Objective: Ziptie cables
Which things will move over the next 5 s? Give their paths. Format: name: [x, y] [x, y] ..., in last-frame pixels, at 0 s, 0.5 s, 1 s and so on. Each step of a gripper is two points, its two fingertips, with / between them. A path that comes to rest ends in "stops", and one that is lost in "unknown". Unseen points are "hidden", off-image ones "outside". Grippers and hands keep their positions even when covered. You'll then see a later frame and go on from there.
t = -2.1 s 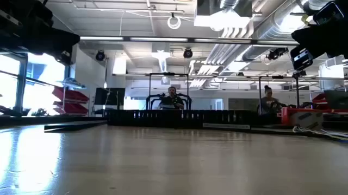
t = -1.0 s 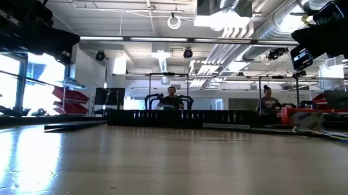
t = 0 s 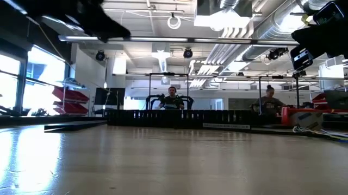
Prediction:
black slotted cable duct: [182, 119] [182, 119] [184, 119] [180, 119] [177, 118] [130, 100] [76, 97] [50, 105] [47, 112] [46, 115] [46, 115]
robot's left gripper: [132, 37]/[131, 35] [155, 97]/[153, 98] [155, 110]/[152, 110] [151, 105]/[149, 105] [145, 122]/[144, 122] [132, 93]/[132, 93] [71, 92]/[71, 92] [44, 109]/[45, 109] [64, 78]/[75, 77] [149, 71]/[151, 65] [175, 112]/[173, 113]

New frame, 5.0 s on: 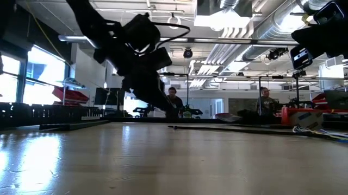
flat black duct cover: [73, 126] [73, 126] [73, 126] [73, 126] [73, 126] [73, 126] [65, 126] [56, 125] stops
bent black zip tie: [223, 129] [223, 129] [223, 129] [223, 129] [223, 128] [203, 115] [177, 99] [171, 96] [171, 113] [170, 127] [170, 127]
robot's left gripper: [174, 111]/[173, 112] [178, 120]/[172, 124] [178, 131]/[174, 133] [180, 122]/[177, 124] [176, 130]/[174, 132] [152, 120]/[152, 120] [132, 120]/[132, 120] [139, 103]/[139, 103] [135, 98]/[139, 90] [148, 80]/[153, 61] [171, 69]/[167, 58]

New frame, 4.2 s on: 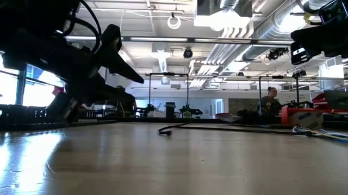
bent black zip tie: [170, 127] [170, 127] [170, 127] [170, 127] [165, 117] [160, 106] [156, 95] [157, 129] [159, 135] stops
robot's left gripper: [135, 98]/[143, 83] [160, 77]/[163, 59] [171, 77]/[161, 71] [178, 127]/[172, 128] [177, 136]/[177, 136] [193, 41]/[193, 41] [173, 82]/[173, 82] [166, 100]/[162, 99] [172, 88]/[164, 81] [171, 101]/[171, 99] [171, 102]/[172, 100]
robot's right gripper: [293, 34]/[293, 34] [293, 34]/[293, 34] [287, 36]/[287, 36] [284, 37]/[284, 37] [284, 37]/[284, 37] [284, 37]/[284, 37] [283, 37]/[283, 37] [282, 38]/[282, 38] [280, 38]/[280, 38] [279, 70]/[279, 72] [298, 100]/[296, 102]

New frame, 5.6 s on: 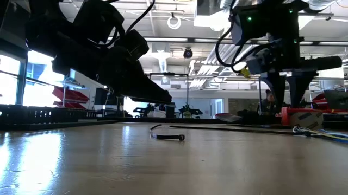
long black zip tie: [239, 131] [239, 131] [239, 131] [238, 131] [235, 130] [234, 130] [234, 130] [230, 130] [225, 130] [225, 130] [197, 129]
multicoloured wire bundle: [325, 134] [325, 134] [326, 134] [324, 133] [316, 134] [314, 135] [314, 135] [306, 123] [292, 111] [279, 118] [247, 95]
robot's left gripper: [171, 101]/[171, 99] [169, 101]/[168, 98] [170, 98]/[169, 95] [173, 93]/[171, 90] [179, 76]/[179, 71] [189, 59]/[190, 52] [189, 62]/[190, 55] [189, 62]/[190, 56] [200, 54]/[202, 44] [225, 57]/[236, 43] [206, 68]/[216, 67]
robot's right gripper: [294, 108]/[282, 106] [310, 123]/[290, 120] [322, 135]/[305, 133] [317, 124]/[317, 124] [277, 77]/[277, 77] [259, 76]/[256, 76] [280, 129]/[261, 125] [271, 127]/[270, 127] [224, 54]/[224, 54] [218, 43]/[218, 43] [225, 4]/[225, 4]

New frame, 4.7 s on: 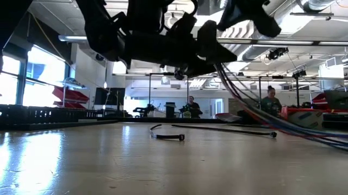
bent black zip tie: [159, 135] [153, 133] [147, 131] [144, 131] [144, 131] [145, 130] [150, 130] [151, 129] [151, 129] [148, 129] [143, 129]
long black zip tie: [225, 130] [179, 128] [134, 127] [116, 126] [116, 126] [115, 126] [109, 125] stops
multicoloured wire bundle: [275, 120] [229, 79] [184, 37] [147, 40] [113, 77] [106, 122] [106, 127] stops
robot's left gripper: [222, 67]/[235, 58] [194, 61]/[202, 62] [165, 33]/[165, 33] [134, 59]/[134, 59] [76, 77]/[76, 77] [49, 131]/[47, 131] [66, 100]/[63, 99] [96, 87]/[95, 87] [98, 90]/[98, 92] [100, 102]/[100, 105] [102, 112]/[101, 116]
robot's right gripper: [218, 28]/[218, 28] outside outside [245, 50]/[245, 50] [212, 92]/[212, 92] [222, 129]/[222, 129] [228, 121]/[227, 114] [216, 88]/[207, 89] [181, 124]/[174, 119] [177, 112]/[172, 107] [161, 125]/[155, 119]

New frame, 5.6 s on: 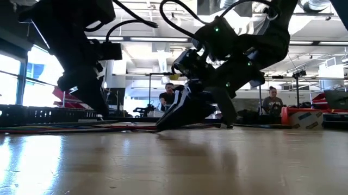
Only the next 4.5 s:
bent black zip tie: [142, 129] [152, 129] [162, 129] [174, 129] [181, 129] [180, 129] [178, 129] [180, 129] [188, 130] [193, 129]
multicoloured wire bundle: [106, 128] [108, 128] [109, 128] [110, 128] [110, 128] [110, 128] [110, 128] [115, 128] [128, 128] [141, 128]
robot's left gripper: [109, 109]/[109, 113] [123, 117]/[123, 121] [148, 129]/[148, 132] [134, 116]/[134, 118] [137, 125]/[136, 127] [176, 93]/[178, 94] [172, 112]/[174, 111] [180, 136]/[182, 138] [185, 140]/[185, 140] [185, 114]/[180, 117]
robot's right gripper: [158, 128]/[158, 128] [186, 142]/[186, 142] [206, 137]/[206, 137] [207, 141]/[207, 141] [239, 147]/[239, 147] [209, 137]/[209, 137] [202, 137]/[202, 137] [206, 139]/[206, 139] [224, 129]/[224, 129] [205, 119]/[205, 119]

